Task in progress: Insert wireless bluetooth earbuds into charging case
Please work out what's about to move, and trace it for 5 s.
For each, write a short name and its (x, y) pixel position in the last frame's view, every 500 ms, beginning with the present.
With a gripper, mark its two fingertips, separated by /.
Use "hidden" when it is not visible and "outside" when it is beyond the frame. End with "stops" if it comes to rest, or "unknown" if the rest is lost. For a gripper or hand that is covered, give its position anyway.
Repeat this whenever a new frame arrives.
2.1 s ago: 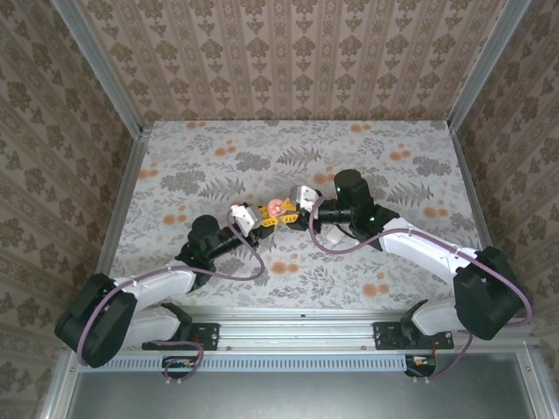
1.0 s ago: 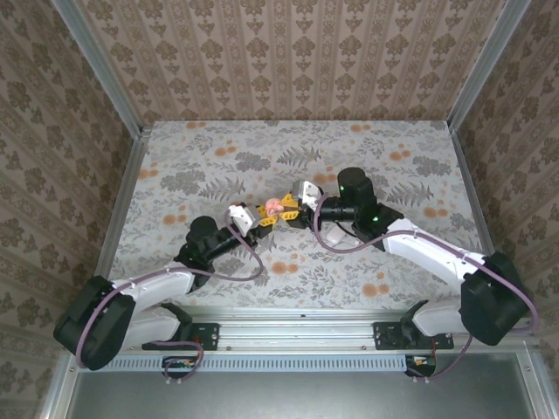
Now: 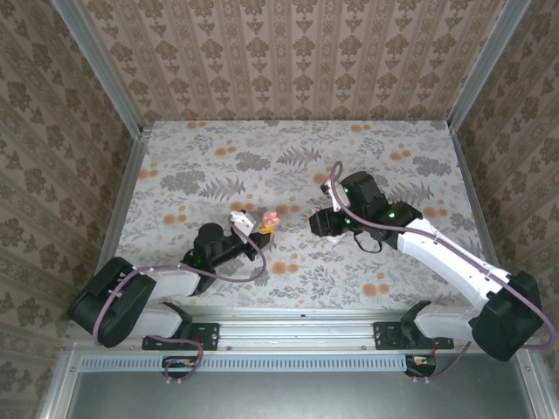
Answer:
pink earbud: (316, 237) (316, 237) (316, 237) (316, 237) (316, 237) (316, 237) (316, 238) hidden hidden (297, 208) (292, 208)
robot's right gripper: (310, 222)/(320, 219) (320, 219)/(331, 219) (320, 221)/(332, 223) (315, 223)/(326, 226) (310, 233)/(321, 234) (312, 236)/(320, 237) (314, 233)/(319, 234) (306, 229)/(311, 230) (301, 221)/(306, 222) (298, 206)/(303, 205) (293, 208)/(297, 206)

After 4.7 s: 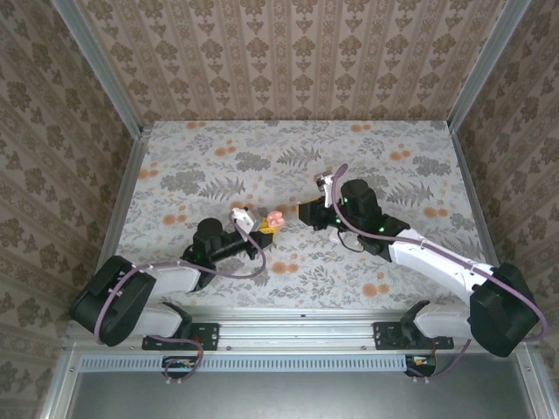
pink earbud: (297, 208) (289, 209) (283, 210) (281, 210) (280, 211) stops
robot's right gripper: (295, 207)/(300, 205) (288, 208)/(292, 206) (282, 212)/(286, 210) (280, 214)/(284, 212) (281, 213)/(285, 211) (280, 214)/(284, 211) (277, 215)/(280, 212) (282, 211)/(286, 209) (281, 207)/(285, 205) stops

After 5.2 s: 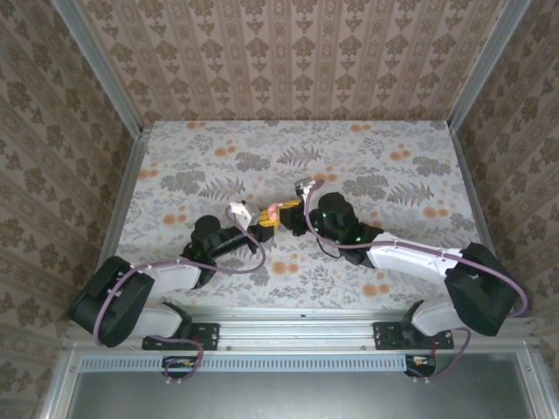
pink round charging case: (274, 211) (274, 211) (274, 211) (274, 211) (274, 211) (275, 211) (277, 211) (279, 211) (280, 214) (280, 217) (280, 221)
pink earbud: (277, 208) (276, 209) (276, 209) (277, 209) (276, 209) (277, 209) (279, 209) (282, 209) (282, 212) (283, 215) (283, 219)
robot's right gripper: (277, 209)/(281, 207) (276, 211)/(282, 207) (276, 210)/(283, 206) (276, 210)/(283, 207) (275, 211)/(282, 207) (280, 207)/(287, 203) (288, 207)/(297, 202) (295, 215)/(306, 205) (297, 222)/(315, 200) (294, 235)/(303, 204) (292, 239)/(293, 208)

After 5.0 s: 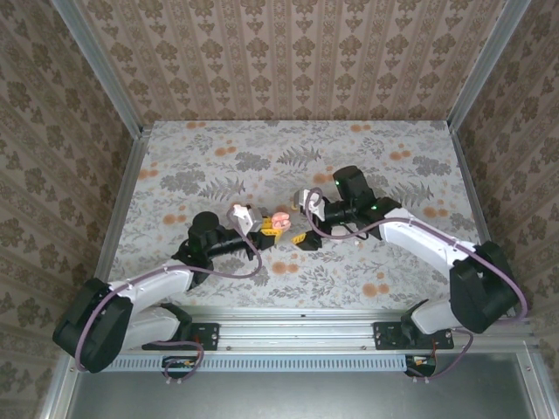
pink round charging case: (280, 221) (281, 223) (281, 225) (281, 226) (280, 225) (282, 226) (292, 225) (279, 214) (261, 212) (252, 212) (248, 214)
robot's left gripper: (280, 225)/(282, 229) (280, 226)/(282, 230) (281, 227)/(282, 231) (280, 226)/(282, 231) (280, 226)/(282, 231) (279, 224)/(282, 232) (257, 202)/(274, 219) (210, 189)/(233, 188) (195, 209)/(213, 195) stops
robot's right gripper: (291, 239)/(292, 208) (284, 239)/(281, 216) (289, 238)/(286, 219) (289, 234)/(286, 217) (285, 230)/(283, 221) (285, 228)/(285, 223) (297, 226)/(298, 222) (285, 211)/(287, 208) (261, 210)/(263, 209) (253, 212)/(256, 211) (248, 212)/(252, 212)

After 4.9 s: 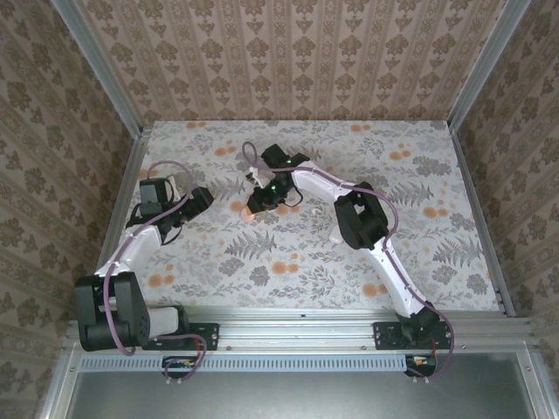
white charging case: (337, 234) (337, 234) (337, 234) (337, 234) (337, 234) (337, 234) (337, 234) (337, 234) (337, 234) (336, 234) (322, 230)
robot's left gripper: (193, 208)/(210, 195) (190, 207)/(207, 193) (189, 206)/(206, 193) (189, 206)/(205, 193) (199, 206)/(216, 195) (222, 209)/(241, 203) (222, 215)/(242, 211) (221, 217)/(242, 212) (222, 219)/(242, 214) (224, 218)/(243, 214) (230, 218)/(247, 217)
robot's right gripper: (249, 213)/(253, 212) (247, 213)/(254, 212) (247, 211)/(257, 209) (255, 207)/(267, 207) (280, 214)/(295, 214) (321, 222)/(342, 223) (333, 229)/(354, 233) (329, 231)/(349, 236) (328, 231)/(343, 235) (329, 231)/(342, 234) (322, 221)/(332, 226)

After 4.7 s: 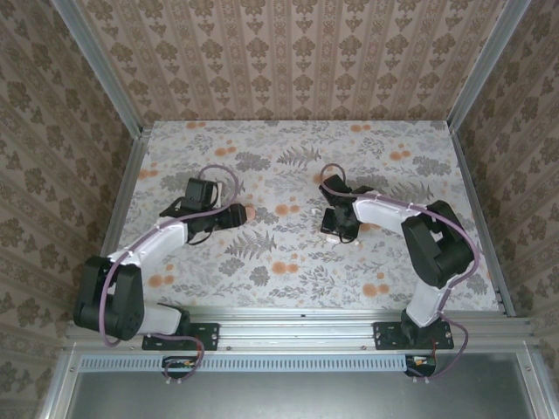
white charging case: (335, 234) (314, 227) (292, 221) (276, 221) (269, 223) (266, 224) (266, 224) (266, 223) (267, 224) (279, 237) (282, 246)
robot's left gripper: (224, 218)/(244, 214) (235, 219)/(252, 223) (258, 222)/(271, 238) (259, 215)/(273, 232) (256, 213)/(271, 228) (260, 216)/(271, 228) (263, 217)/(272, 227) (266, 220)/(271, 225) (264, 223)/(268, 228) (277, 238)/(279, 243) (279, 245)/(280, 250)
robot's right gripper: (327, 230)/(339, 234) (319, 215)/(327, 222) (287, 209)/(293, 215) (274, 212)/(278, 216) (267, 218)/(271, 222) (266, 217)/(271, 222) (266, 217)/(271, 222) (267, 216)/(272, 221) (288, 210)/(300, 207) (301, 245)/(305, 224) (298, 256)/(294, 233)

